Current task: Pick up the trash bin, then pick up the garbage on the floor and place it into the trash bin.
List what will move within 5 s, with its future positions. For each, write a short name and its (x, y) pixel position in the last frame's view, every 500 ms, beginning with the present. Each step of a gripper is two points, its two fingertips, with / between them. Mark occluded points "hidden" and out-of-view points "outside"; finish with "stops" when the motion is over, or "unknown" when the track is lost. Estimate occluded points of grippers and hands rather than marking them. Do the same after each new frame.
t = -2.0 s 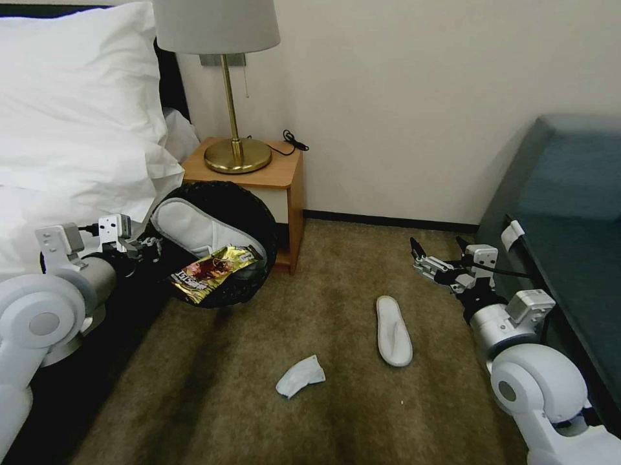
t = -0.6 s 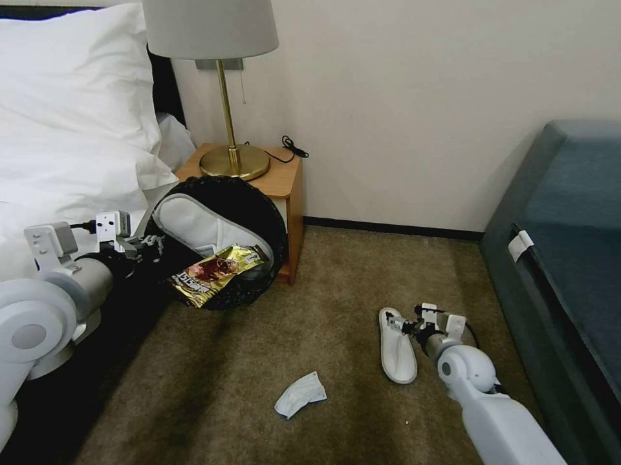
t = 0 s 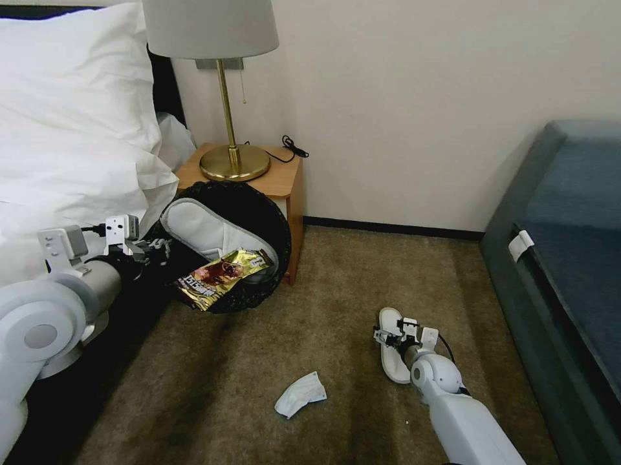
black lined trash bin: (225, 247) (225, 247) (225, 246) (223, 244) (227, 248) (235, 256) (242, 264) (247, 272) (249, 275) stops
white slipper: (218, 235) (219, 235) (219, 235) (217, 233) (221, 238) (229, 247) (237, 255) (243, 263) (246, 266) stops
gold snack wrapper: (221, 278) (221, 277) (221, 277) (219, 275) (223, 278) (231, 286) (237, 294) (243, 300) (245, 303) (246, 305) (248, 307)
white slipper: (397, 346) (396, 346) (395, 345) (392, 344) (395, 333) (411, 272) (376, 224) (303, 204) (261, 213) (251, 245) (250, 262)
robot's left gripper: (172, 238)/(174, 237) (173, 238)/(175, 238) (172, 236)/(174, 236) (171, 234)/(173, 234) (178, 240)/(179, 240) (183, 244)/(184, 244) (191, 251)/(193, 251) (204, 262)/(205, 262) (201, 262)/(202, 262) (203, 263)/(204, 263) (206, 265)/(207, 265)
robot's right gripper: (404, 334)/(374, 327) (410, 342)/(381, 335) (404, 351)/(381, 344) (397, 346)/(389, 343) (396, 340)/(396, 340) (414, 277)/(414, 277) (415, 190)/(415, 190) (320, 170)/(320, 170) (268, 226)/(268, 226) (261, 241)/(261, 241) (260, 231)/(238, 244)

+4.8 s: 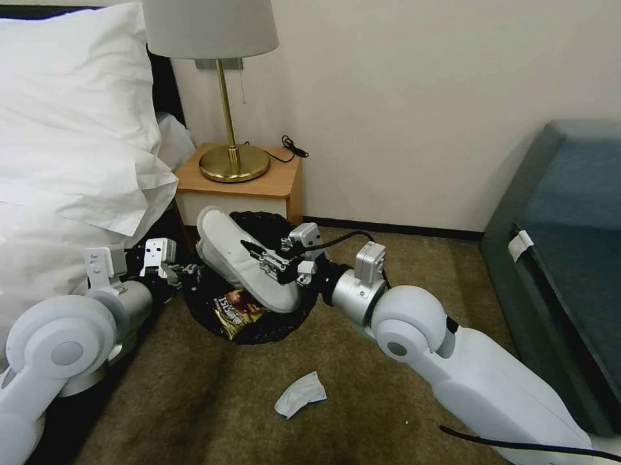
black lined trash bin: (250, 278) (250, 276) (247, 273) (244, 266) (243, 259) (244, 256) (245, 256) (249, 256) stops
white slipper: (248, 271) (248, 269) (244, 265) (240, 259) (237, 252) (237, 248) (239, 248) (242, 249) stops
gold snack wrapper: (248, 308) (247, 306) (244, 302) (239, 294) (236, 290) (236, 287) (237, 288) (239, 289) stops
white slipper: (249, 260) (250, 264) (244, 261) (239, 254) (237, 248) (238, 243) (240, 244) (244, 244) stops
robot's left gripper: (205, 265)/(206, 265) (205, 264)/(206, 264) (199, 261)/(201, 261) (195, 256)/(196, 256) (192, 248)/(193, 248) (192, 244)/(193, 244) (194, 244)/(195, 243) (197, 243)/(199, 243) stops
robot's right gripper: (258, 236)/(251, 241) (269, 225)/(234, 246) (309, 156)/(264, 175) (381, 142)/(337, 152) (398, 253)/(365, 263) (380, 311)/(350, 328) (355, 338)/(328, 360) (324, 355)/(299, 379) (311, 370)/(285, 394) (312, 381)/(286, 405) (312, 387)/(288, 407)

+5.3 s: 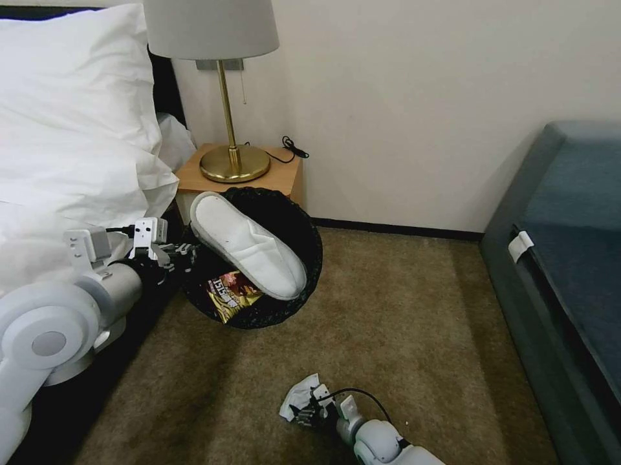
black lined trash bin: (253, 258) (253, 258) (251, 255) (253, 254) (252, 256) (251, 261) (261, 276) (263, 281) stops
white slipper: (247, 250) (246, 250) (244, 247) (246, 246) (246, 248) (245, 253) (259, 269) (261, 274) stops
gold snack wrapper: (243, 291) (243, 291) (241, 288) (242, 287) (242, 289) (243, 293) (253, 306) (256, 310) stops
white slipper: (248, 246) (248, 245) (246, 243) (248, 242) (247, 244) (246, 249) (260, 264) (262, 269) stops
pale blue face mask: (302, 396) (301, 395) (300, 396) (308, 366) (334, 300) (369, 224) (353, 171) (293, 211) (248, 254) (239, 280) (253, 279)
robot's left gripper: (202, 243)/(203, 243) (201, 242)/(202, 242) (200, 239)/(201, 239) (202, 239)/(203, 239) (201, 242)/(202, 242) (201, 248)/(202, 248) (213, 263)/(214, 262) (218, 267)/(219, 267) (218, 267)/(219, 267) (219, 265)/(220, 265) (222, 264)/(223, 264)
robot's right gripper: (313, 391)/(291, 409) (311, 394)/(296, 405) (303, 397)/(303, 397) (311, 365)/(311, 365) (337, 302)/(337, 302) (376, 226)/(376, 226) (366, 175)/(366, 175) (297, 183)/(297, 184) (257, 254)/(257, 254) (248, 286)/(248, 286) (260, 285)/(260, 285)

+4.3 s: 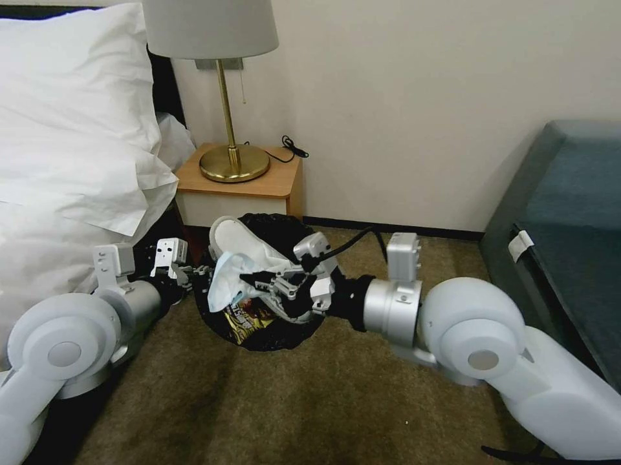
black lined trash bin: (263, 282) (265, 281) (267, 281) (270, 280) (269, 279) (269, 279) (269, 278) (266, 279) (266, 282) (261, 283) (265, 295)
white slipper: (262, 275) (264, 274) (267, 274) (269, 273) (268, 273) (268, 273) (268, 272) (264, 274) (264, 277) (259, 279) (263, 290)
pale blue face mask: (234, 281) (248, 280) (262, 278) (276, 277) (280, 274) (285, 272) (289, 269) (289, 289) (290, 285) (286, 286) (290, 297)
robot's right gripper: (246, 277)/(245, 277) (255, 286)/(254, 287) (270, 271)/(270, 271) (280, 271)/(280, 271) (287, 273)/(287, 273) (298, 263)/(279, 269) (320, 239)/(278, 250) (316, 231)/(272, 244) (328, 177)/(282, 187) (404, 163)/(358, 166) (462, 200)/(412, 204)

